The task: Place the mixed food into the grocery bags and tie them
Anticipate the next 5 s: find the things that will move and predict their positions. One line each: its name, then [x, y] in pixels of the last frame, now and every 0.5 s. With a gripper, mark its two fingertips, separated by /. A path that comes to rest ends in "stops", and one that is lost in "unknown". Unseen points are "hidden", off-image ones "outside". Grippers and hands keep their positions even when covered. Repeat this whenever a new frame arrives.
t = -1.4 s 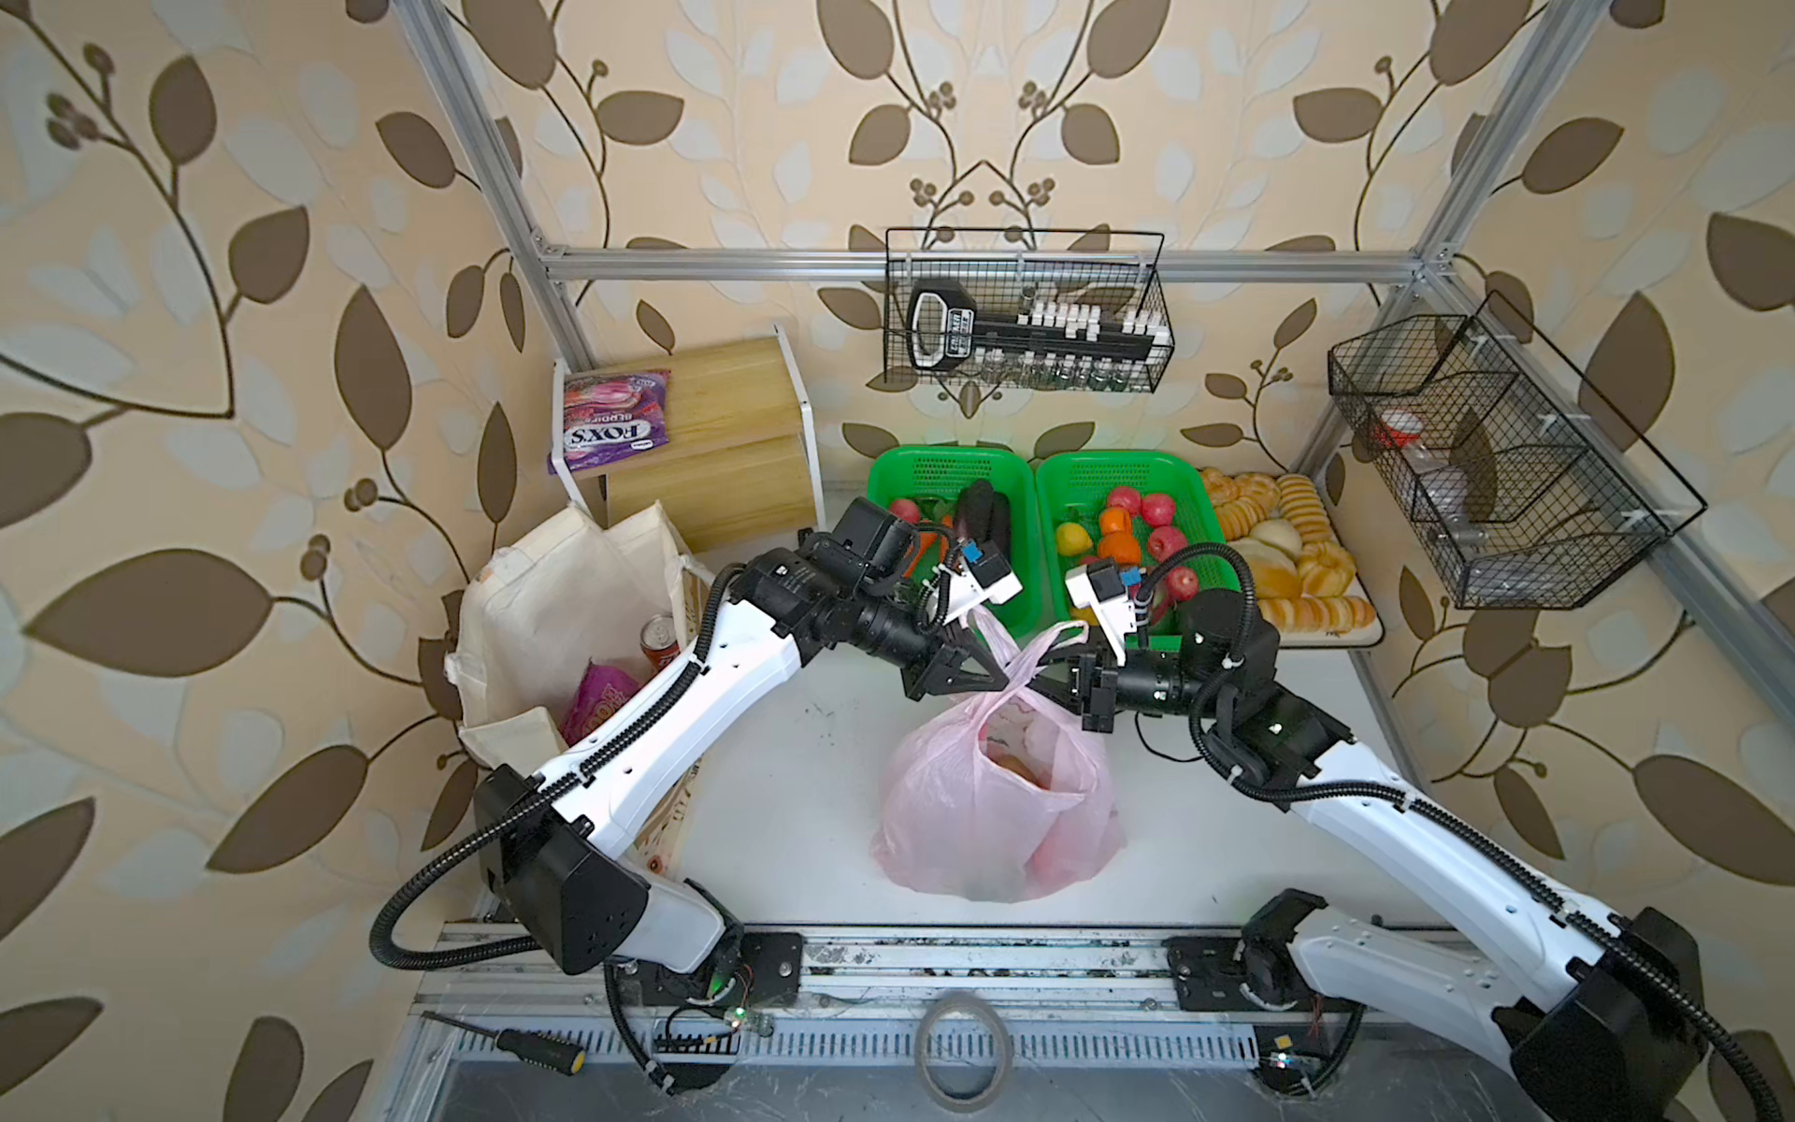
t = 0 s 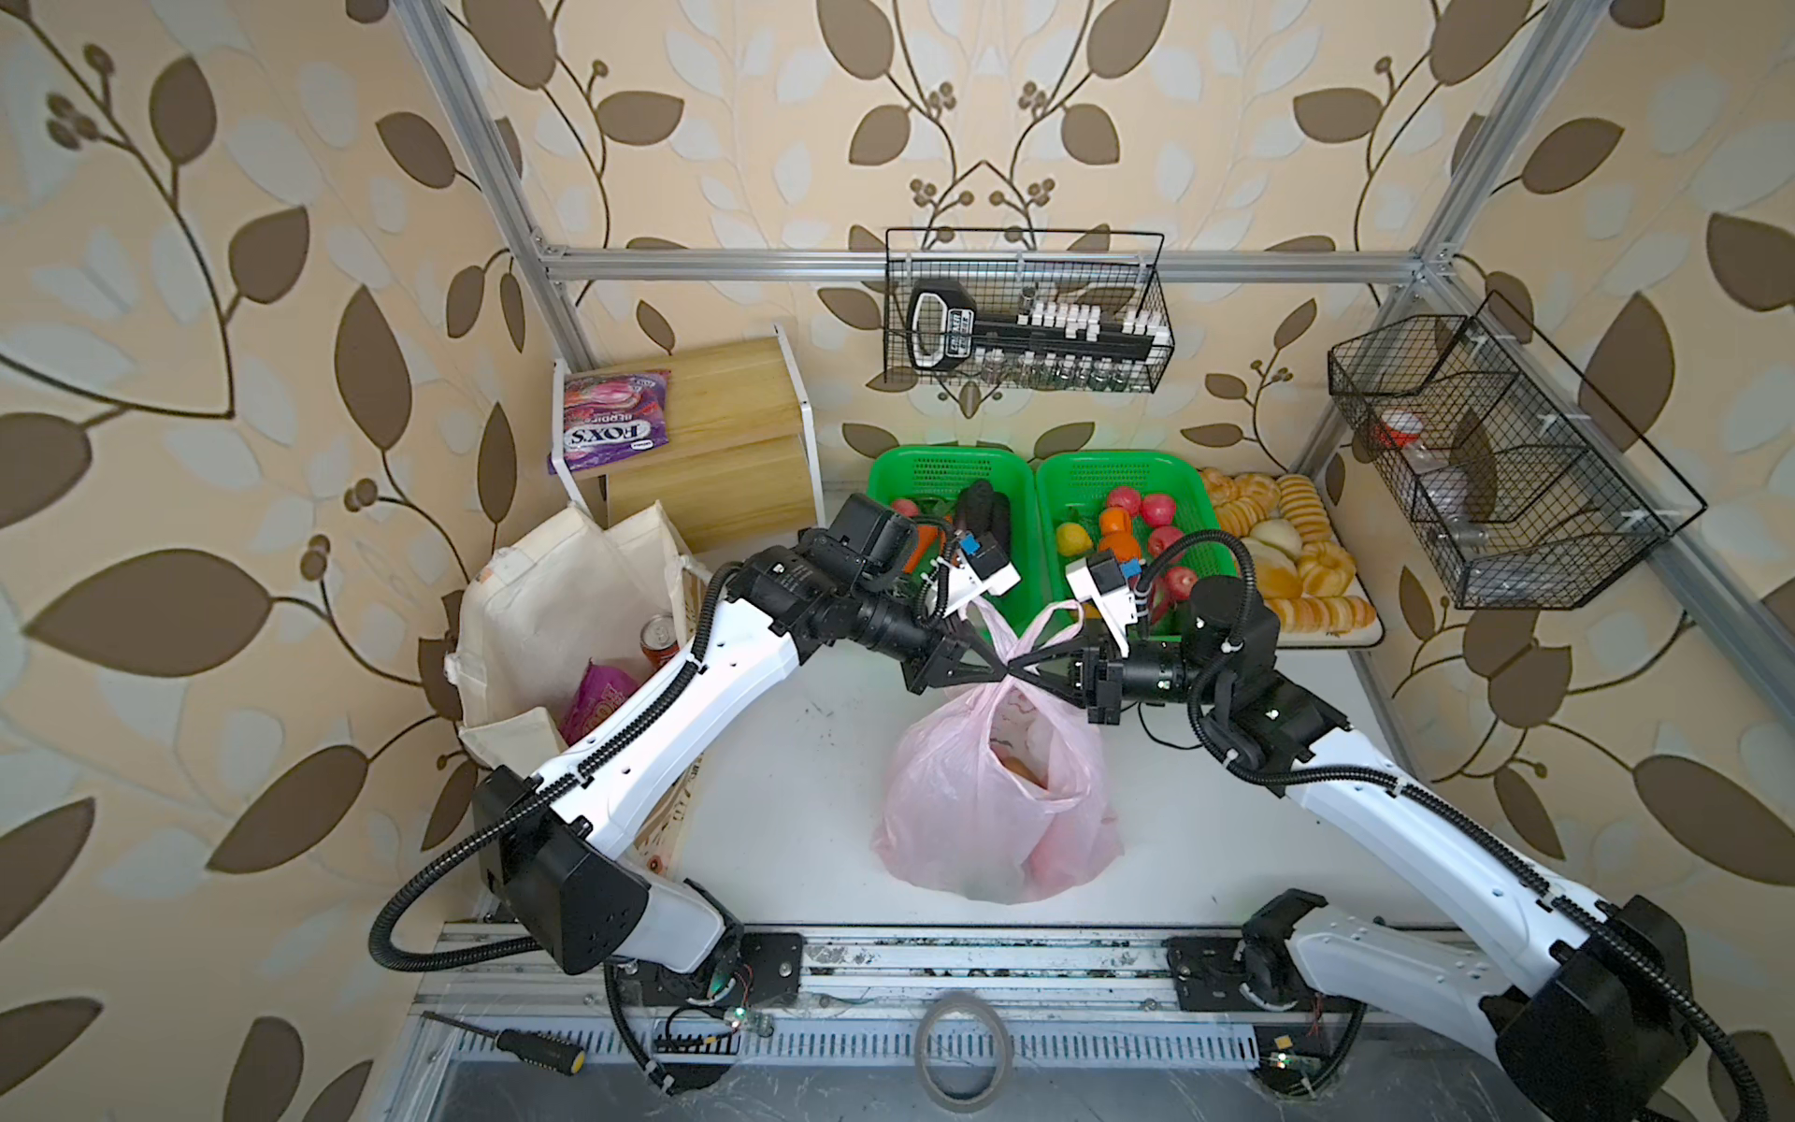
robot's left gripper: [1006, 675]/[1006, 676] [987, 618]/[1015, 659] [998, 618]/[999, 620] [1023, 665]/[1024, 666] [1035, 700]/[1047, 713] [1031, 711]/[1044, 723] [1034, 712]/[1046, 723] [1034, 711]/[1047, 724] [1007, 692]/[1036, 732] [974, 643]/[1018, 702] [997, 660]/[1023, 712]

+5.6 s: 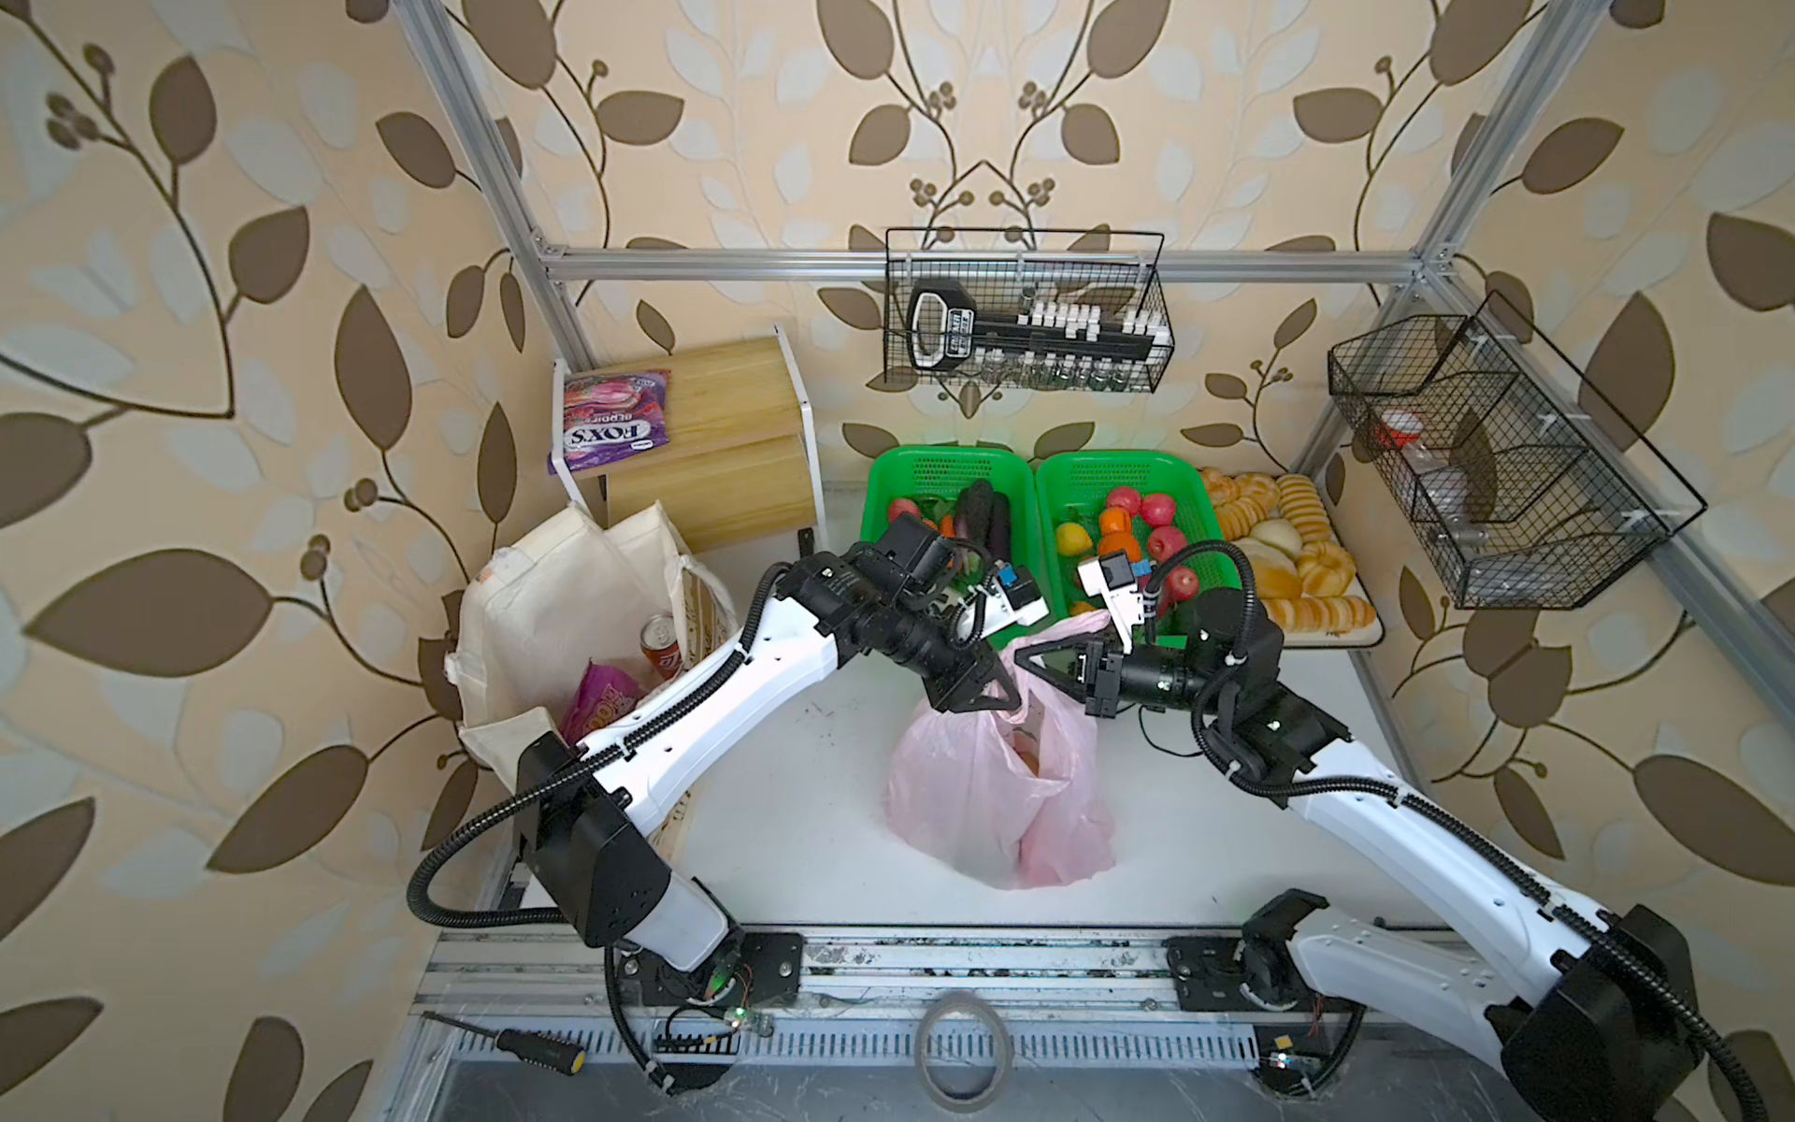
robot's left gripper: [1011, 690]/[1019, 706] [1007, 676]/[1026, 720] [999, 656]/[1025, 711] [1005, 668]/[1028, 719] [1008, 690]/[1023, 723] [1014, 699]/[1025, 723] [1020, 707]/[1022, 710] [1022, 698]/[1023, 699] [1007, 673]/[1007, 674] [1023, 665]/[1024, 666] [1042, 652]/[1042, 653]
robot's right gripper: [1017, 655]/[1017, 655] [1017, 656]/[1017, 655] [1017, 656]/[1017, 656] [1017, 656]/[1017, 656] [1017, 656]/[1017, 656] [1017, 656]/[1017, 656] [1017, 656]/[1018, 656] [1028, 669]/[1037, 651] [1037, 698]/[1037, 697] [1013, 735]/[1013, 734] [1053, 757]/[1058, 717]

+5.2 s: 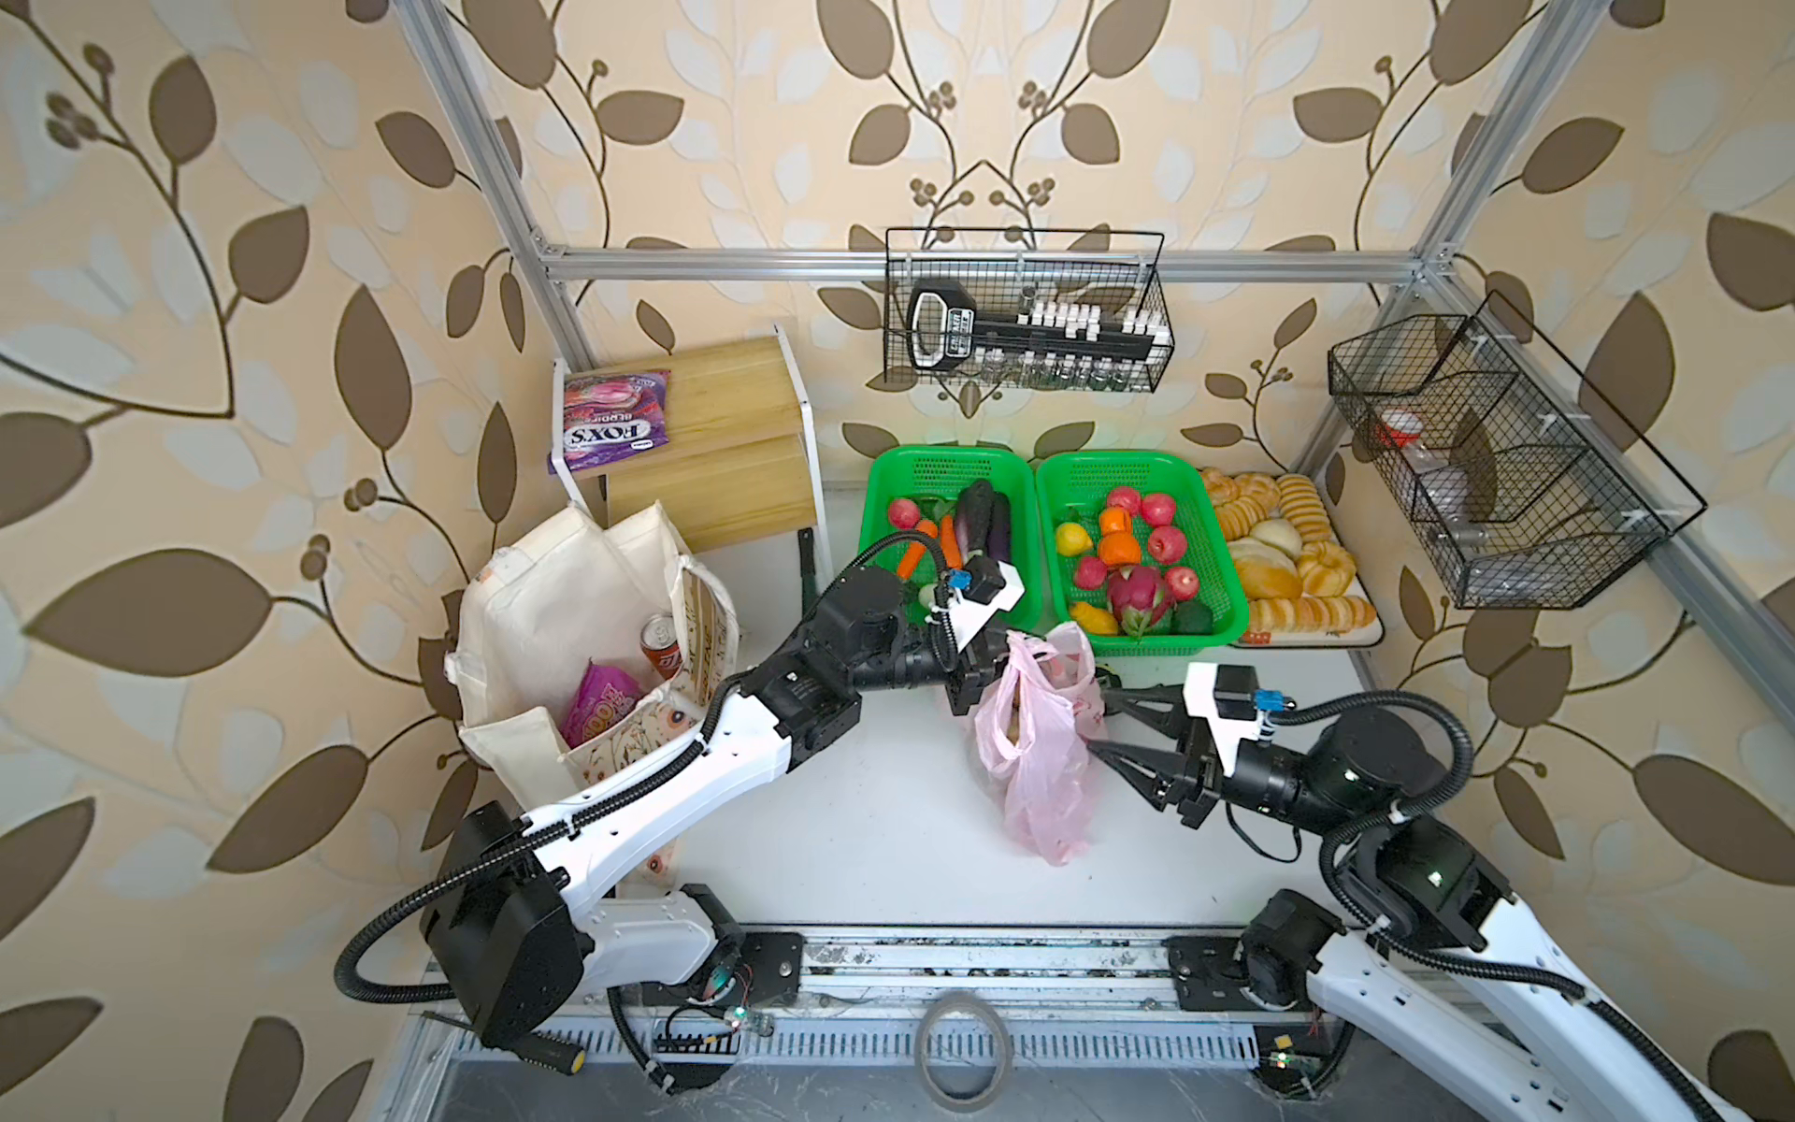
robot's left gripper: [1045, 644]/[1045, 646] [1046, 649]/[1046, 650] [1046, 655]/[1046, 656] [1047, 663]/[1047, 664] [1044, 666]/[1044, 667] [1016, 645]/[1035, 688] [986, 657]/[1013, 729] [1042, 686]/[1060, 763] [1048, 675]/[1049, 676] [902, 678]/[904, 679] [916, 695]/[917, 696]
robot's right gripper: [1086, 744]/[1098, 699] [1092, 680]/[1114, 650] [1066, 679]/[1079, 658] [1044, 683]/[1054, 662] [1047, 675]/[1048, 673] [1059, 664]/[1060, 663] [1073, 661]/[1073, 660] [1074, 658]/[1076, 657] [1086, 658]/[1088, 656] [1141, 659]/[1143, 659] [1085, 687]/[1104, 680]

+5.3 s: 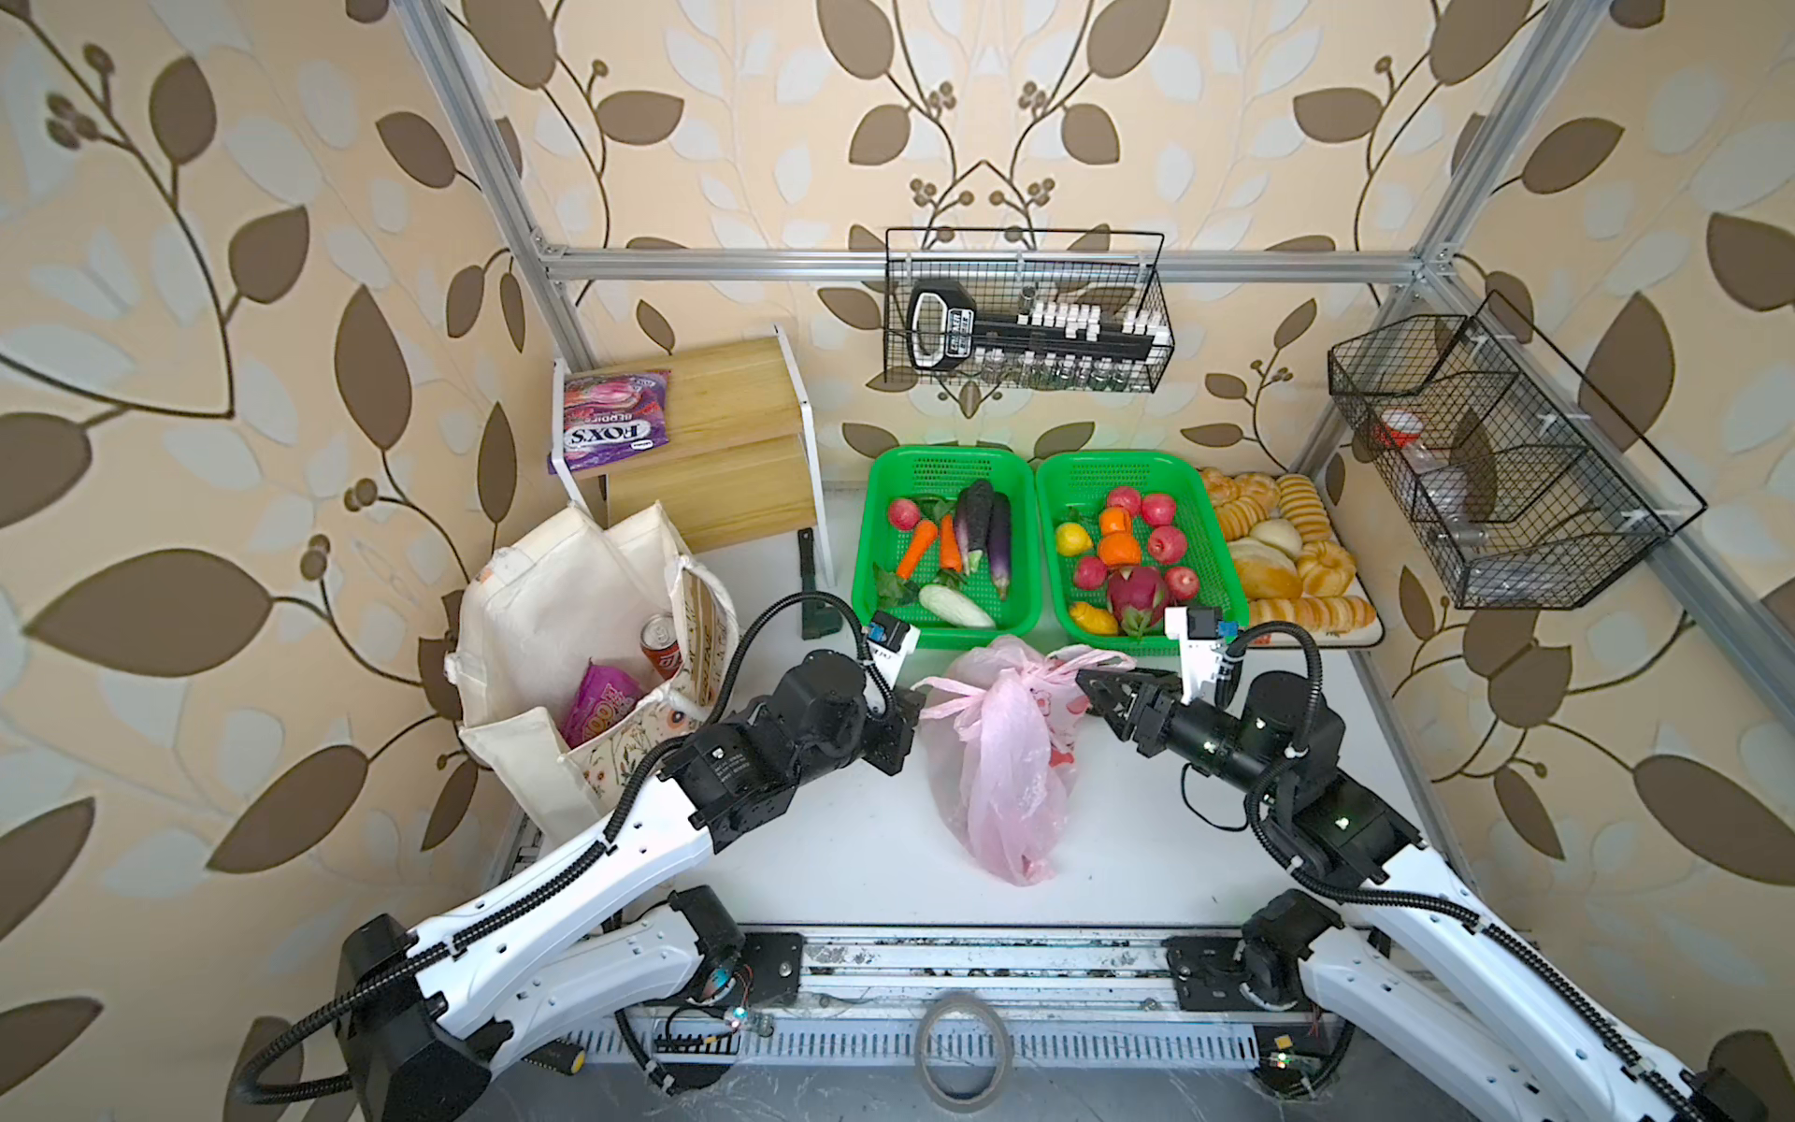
pink plastic bag: [1004, 752] [1004, 746] [1004, 735] [1004, 724] [1003, 742] [1001, 760] [1003, 765] [1004, 766] [1004, 766] [1006, 764] [947, 690]
robot's left gripper: [919, 698]/[920, 698] [914, 689]/[915, 689] [867, 721]/[868, 721] [853, 676]/[854, 676] [856, 724]/[857, 724] [852, 717]/[853, 717] [803, 658]/[871, 665] [967, 676]/[1017, 725] [990, 699]/[1033, 763] [1015, 723]/[1031, 749] [1022, 714]/[1023, 715]
robot's right gripper: [1079, 676]/[1097, 672] [1116, 654]/[1117, 654] [1140, 711]/[1141, 711] [1178, 658]/[1180, 659] [1167, 706]/[1168, 706] [1161, 713]/[1163, 714] [1211, 643]/[1249, 661] [1206, 654]/[1247, 671] [1186, 666]/[1227, 681] stops

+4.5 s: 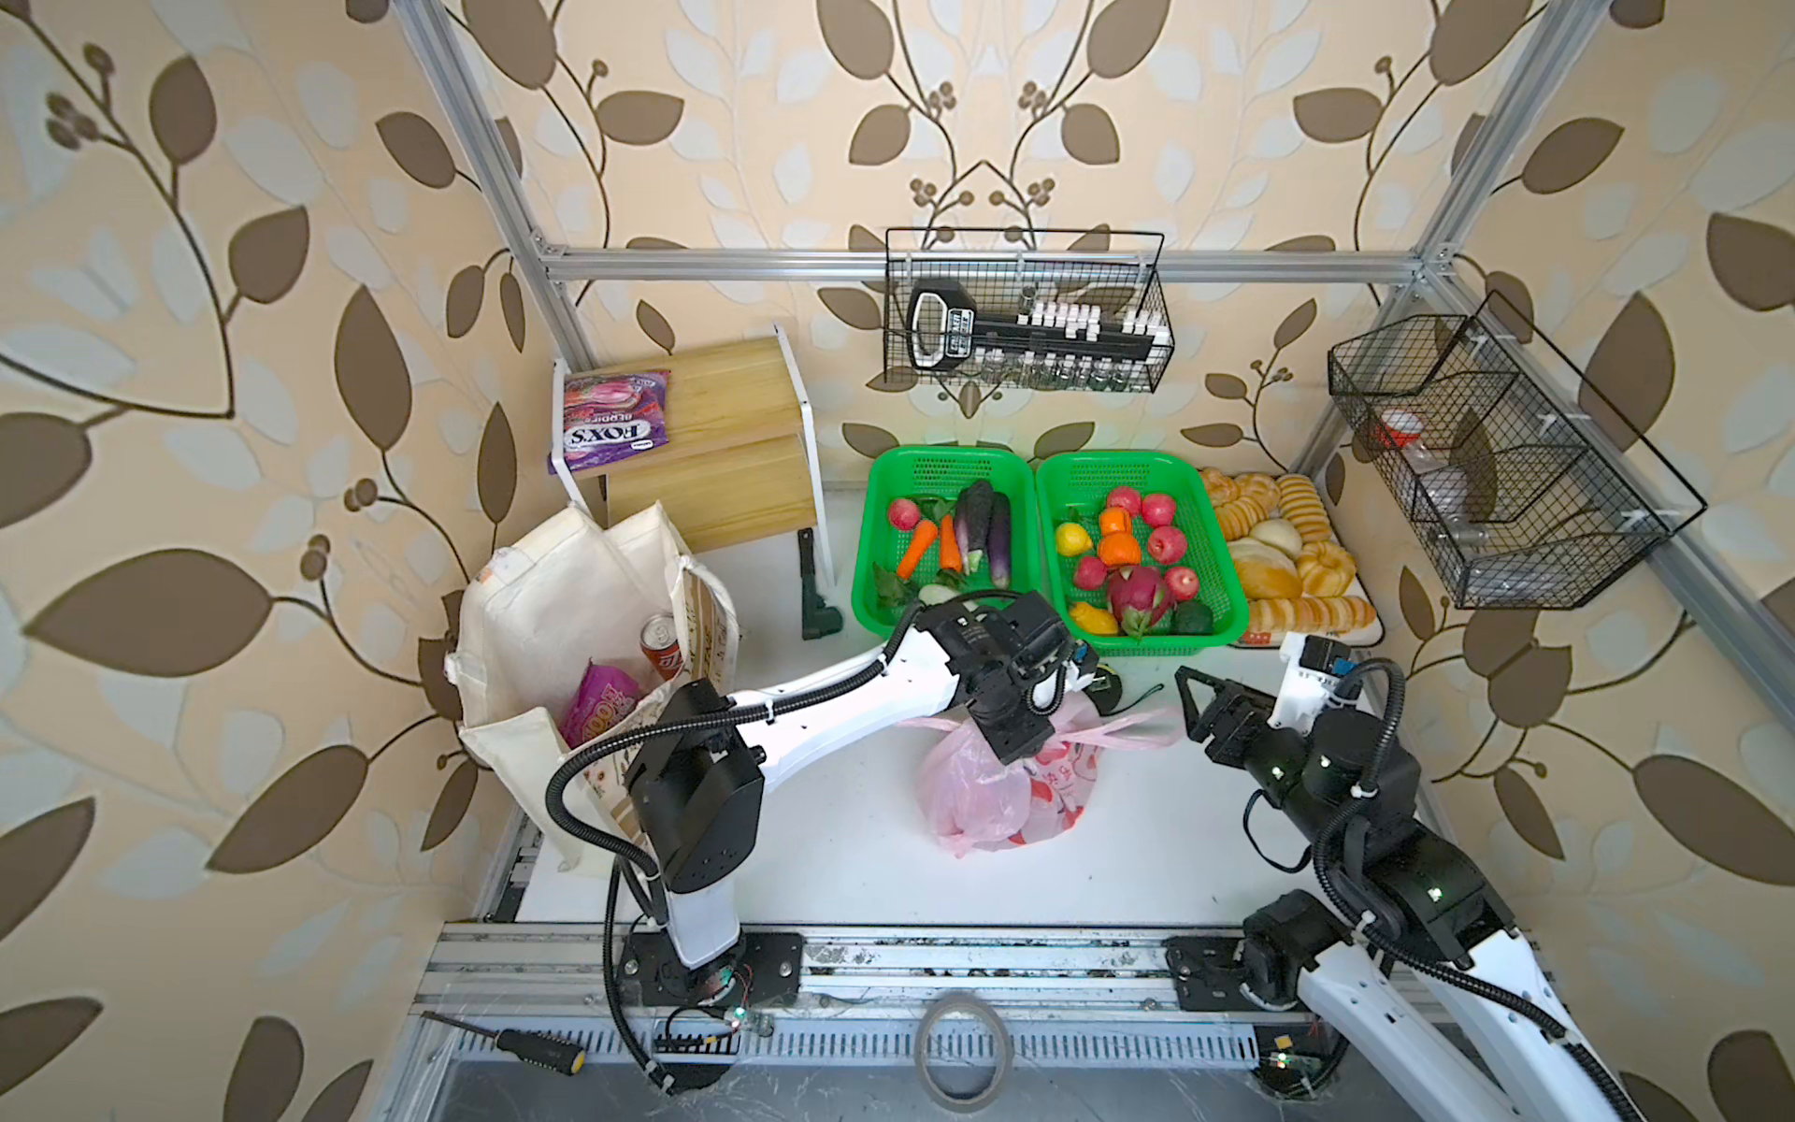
pink plastic bag: [1010, 769] [951, 695] [892, 621] [761, 571] [611, 527] [519, 555] [583, 628] [604, 629] [611, 633] stops
robot's left gripper: [1014, 721]/[1033, 752] [1022, 717]/[1023, 719] [912, 599]/[914, 601] [727, 520]/[730, 520] [558, 487]/[561, 486] [519, 528]/[522, 528] [601, 601]/[603, 601] [581, 619]/[622, 595] [586, 589]/[604, 577] [603, 651]/[621, 634] [604, 583]/[615, 573]
robot's right gripper: [1180, 672]/[1221, 686] [1182, 673]/[1224, 685] [1183, 672]/[1225, 685] [1175, 667]/[1216, 680] [1163, 664]/[1203, 676] [1144, 666]/[1182, 676] stops

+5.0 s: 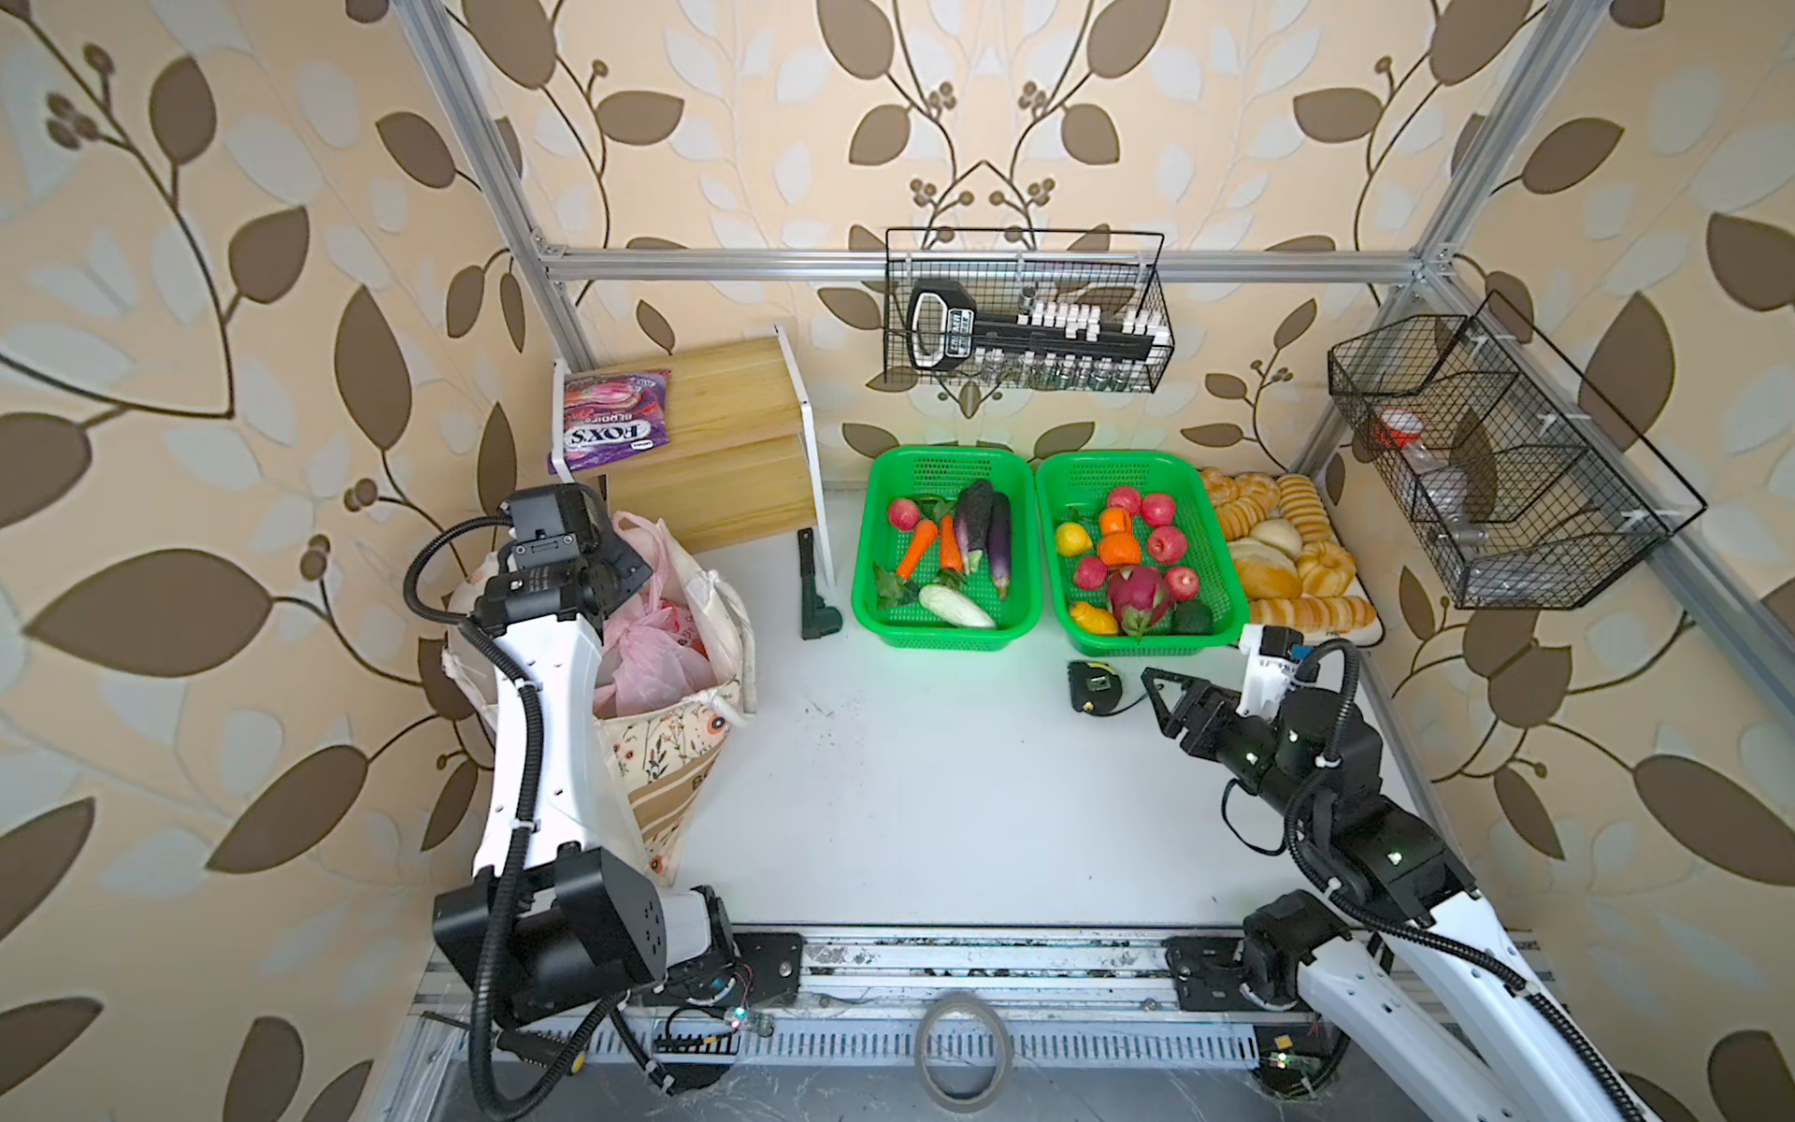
pink plastic bag: [623, 637] [623, 639] [620, 640] [609, 644] [588, 654] [574, 656] [592, 654] [590, 655] [572, 659] [569, 660] [555, 665]
cream canvas tote bag: [603, 693] [603, 693] [603, 693] [590, 688] [577, 687] [564, 689] [567, 684] [566, 680] [564, 676] stops
robot's left gripper: [604, 583]/[615, 573] [588, 651]/[594, 643] [561, 619]/[588, 585] [875, 572]/[916, 576] [778, 678]/[817, 675] [706, 667]/[750, 650] [875, 629]/[923, 643] [774, 628]/[833, 629] [721, 625]/[781, 619] [712, 644]/[774, 638] [708, 664]/[774, 655]
robot's right gripper: [1146, 674]/[1182, 686] [1152, 680]/[1188, 692] [1155, 681]/[1191, 693] [1155, 679]/[1194, 690] [1177, 680]/[1224, 690] [1182, 679]/[1230, 689] [1197, 658]/[1251, 663] [1223, 651]/[1280, 660] [1195, 645]/[1248, 648] [1172, 664]/[1224, 662] [1183, 648]/[1256, 656]

